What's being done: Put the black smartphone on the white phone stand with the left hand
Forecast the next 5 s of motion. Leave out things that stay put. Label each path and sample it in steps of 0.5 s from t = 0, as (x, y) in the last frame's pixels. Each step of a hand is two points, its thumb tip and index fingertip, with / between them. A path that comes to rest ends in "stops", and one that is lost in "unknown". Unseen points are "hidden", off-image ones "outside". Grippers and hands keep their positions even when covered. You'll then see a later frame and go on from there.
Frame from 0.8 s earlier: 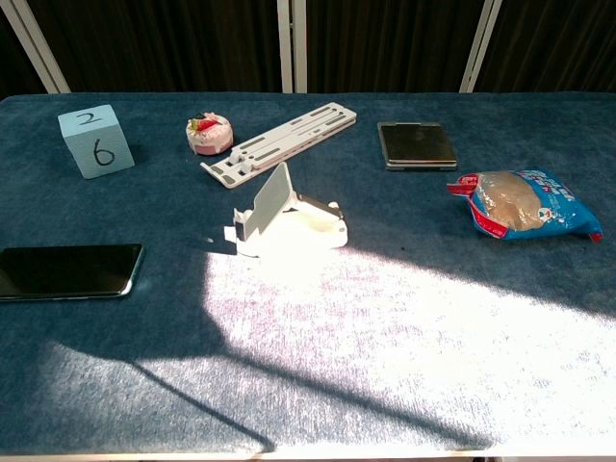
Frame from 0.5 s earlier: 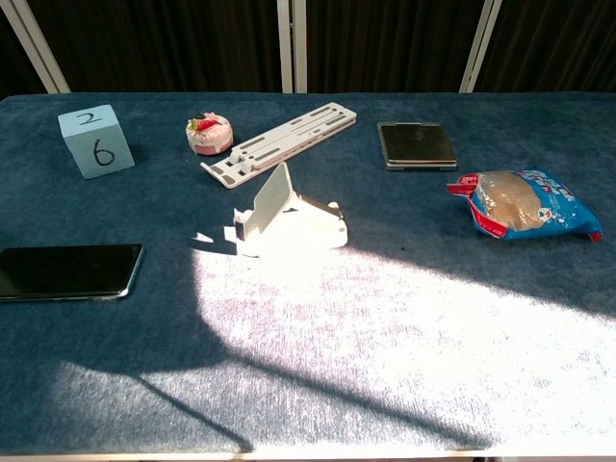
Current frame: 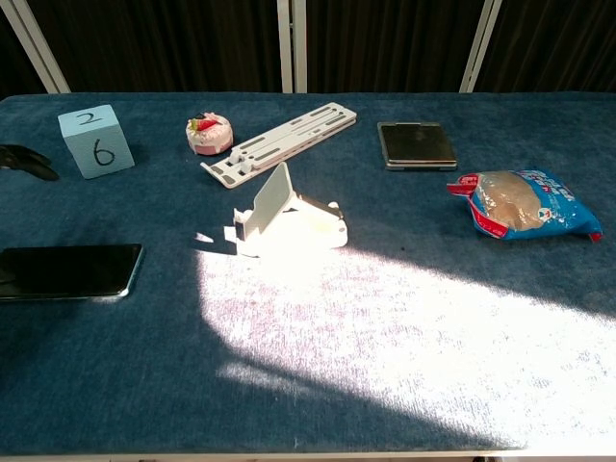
black smartphone: (63, 272) (63, 272) (63, 272) (63, 269) (75, 255) (95, 225) (142, 173) (229, 150) (268, 151) (277, 162) (276, 164)
left robot hand: (13, 279)/(58, 178) (79, 295)/(112, 226) (86, 299)/(113, 236) (91, 300)/(115, 242) (105, 280)/(124, 224) (126, 242)/(140, 190) (172, 180)/(180, 133) (254, 147)/(251, 103) (295, 144)/(283, 98) (304, 155)/(290, 109) (303, 158)/(290, 112)

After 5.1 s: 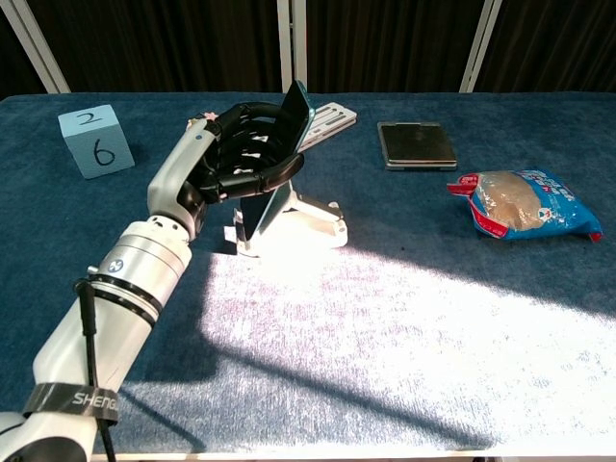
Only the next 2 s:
black smartphone: (276, 165) (279, 167) (282, 174) stops
left robot hand: (303, 159)/(290, 113) (306, 161)/(293, 115) (313, 181)/(285, 103) (268, 186)/(241, 85) (192, 177)/(181, 67)

